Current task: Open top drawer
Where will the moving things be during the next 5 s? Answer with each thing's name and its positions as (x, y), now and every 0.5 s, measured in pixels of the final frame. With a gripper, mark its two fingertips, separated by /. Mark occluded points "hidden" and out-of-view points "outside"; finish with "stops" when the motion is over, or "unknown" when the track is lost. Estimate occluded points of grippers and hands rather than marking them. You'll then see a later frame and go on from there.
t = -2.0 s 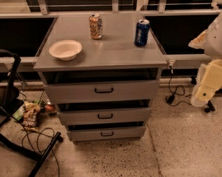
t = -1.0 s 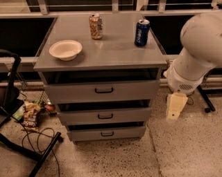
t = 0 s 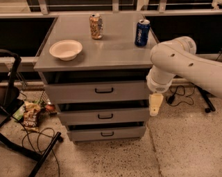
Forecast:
grey drawer with black handle: (102, 86) (102, 86) (102, 86) (102, 87) (102, 89) (102, 92) (103, 95) (103, 96) (102, 99) (102, 101) (103, 103)
robot gripper with yellow fingers: (153, 115)/(147, 78) (148, 111)/(143, 77) (144, 107)/(141, 79) (142, 103)/(141, 87) (144, 100)/(143, 92) (146, 100)/(145, 94) (149, 103)/(148, 98) (150, 105)/(149, 99) (153, 110)/(151, 103) (155, 112)/(153, 106) (159, 117)/(156, 111)

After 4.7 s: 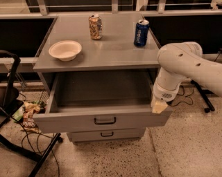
grey drawer with black handle: (102, 101) (103, 104) (103, 106) (103, 107) (103, 108) (103, 108) (103, 108) (103, 108) (103, 108) (103, 113) (104, 119)
robot gripper with yellow fingers: (156, 113)/(153, 107) (159, 118)/(157, 112) (161, 121)/(158, 116) (162, 123)/(160, 118) (163, 123)/(160, 119) (164, 127)/(160, 115) (168, 139)/(159, 101) (168, 140)/(159, 106) (167, 145)/(158, 119) (166, 142)/(161, 131) (168, 147)/(165, 140)

